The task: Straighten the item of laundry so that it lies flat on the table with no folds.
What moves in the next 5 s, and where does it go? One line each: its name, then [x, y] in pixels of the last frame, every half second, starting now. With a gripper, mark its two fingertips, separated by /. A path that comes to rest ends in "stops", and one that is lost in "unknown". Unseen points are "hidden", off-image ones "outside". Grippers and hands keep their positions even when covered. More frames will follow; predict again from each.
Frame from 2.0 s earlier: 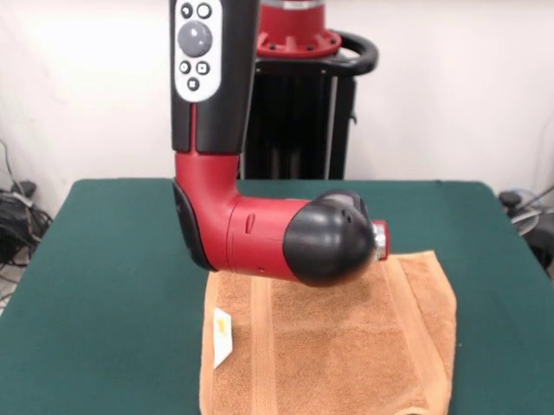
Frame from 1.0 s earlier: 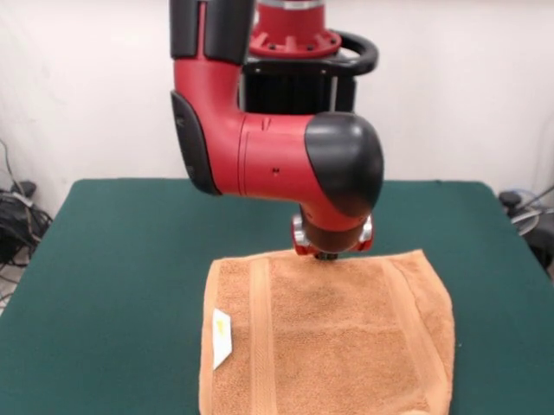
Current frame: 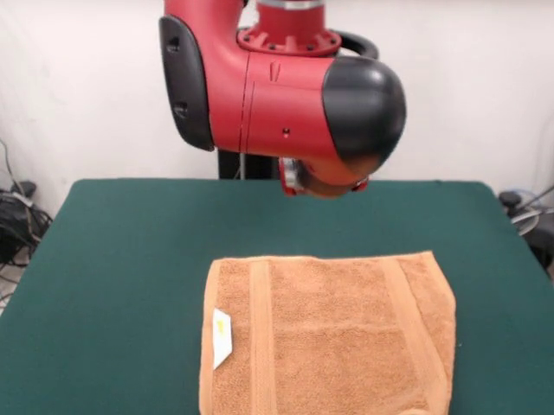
gripper: [312, 189]/[312, 189] [288, 276]/[288, 276] [285, 351]/[285, 351] [286, 332]/[286, 332] [261, 318]/[261, 318] [227, 304]/[227, 304] [209, 276]/[209, 276] [214, 250]/[214, 250] [206, 245]/[206, 245] [214, 283]/[214, 283] [218, 290]/[218, 290]

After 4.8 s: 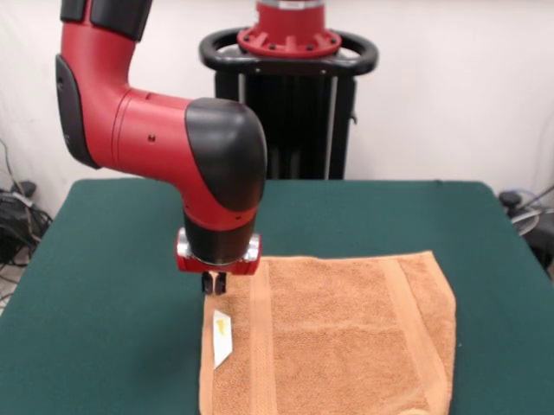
gripper: [217, 290]/[217, 290] [218, 290]/[218, 290] [219, 289]/[219, 289] [223, 278]/[223, 278] [224, 273]/[224, 273] [241, 281]/[241, 281] [249, 270]/[249, 270] [254, 259]/[254, 259] [249, 260]/[249, 260] [248, 260]/[248, 260] [242, 257]/[242, 257]

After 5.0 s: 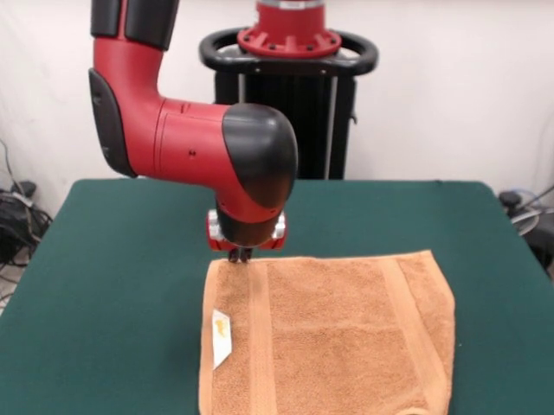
gripper: [242, 257]/[242, 257] [235, 227]/[235, 227] [244, 228]/[244, 228] [250, 267]/[250, 267] [259, 280]/[259, 280] [259, 284]/[259, 284] [257, 284]/[257, 284] [257, 284]/[257, 284] [256, 284]/[256, 284] [254, 285]/[254, 285] [251, 285]/[251, 285]

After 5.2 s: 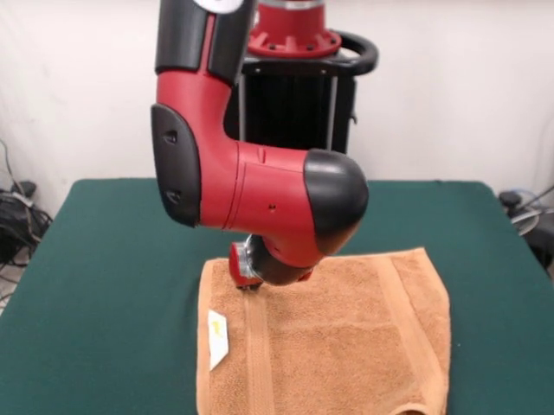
orange towel: [322, 342] [307, 336] [263, 322] [244, 317] [234, 314] stops
gripper: [250, 285]/[250, 285] [230, 284]/[230, 284] [183, 282]/[183, 282] [159, 281]/[159, 281] [137, 275]/[137, 275] [116, 269]/[116, 269] [88, 258]/[88, 258] [74, 257]/[74, 257] [76, 265]/[76, 265] [70, 266]/[70, 266] [88, 253]/[88, 253]

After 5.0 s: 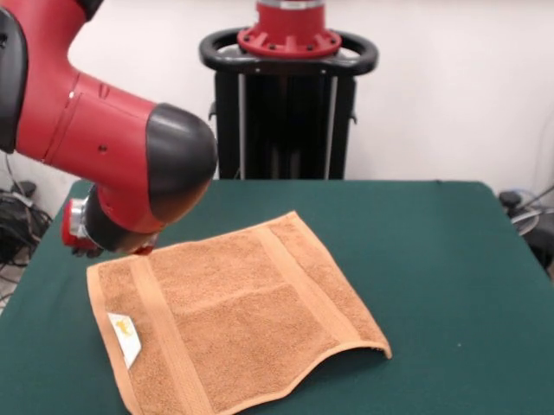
gripper: [90, 254]/[90, 254] [127, 276]/[127, 276] [138, 285]/[138, 285] [152, 289]/[152, 289] [152, 290]/[152, 290] [150, 290]/[150, 290] [150, 290]/[150, 290] [149, 290]/[149, 290] [146, 290]/[146, 290] [144, 290]/[144, 290] [132, 291]/[132, 291]

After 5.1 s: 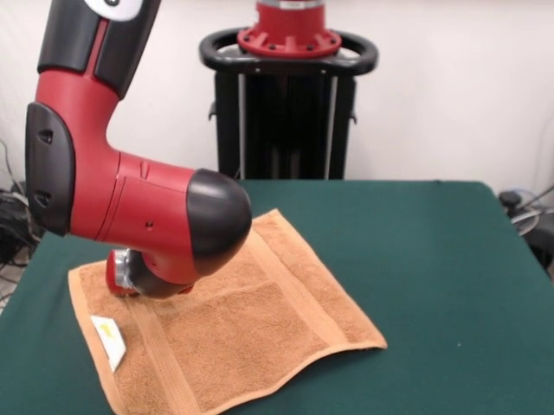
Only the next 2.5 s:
orange towel: [217, 314] [206, 314] [197, 315] stops
gripper: [130, 292]/[130, 292] [117, 294]/[117, 294] [106, 295]/[106, 295] [107, 292]/[107, 292] [133, 251]/[133, 251] [148, 250]/[148, 250]

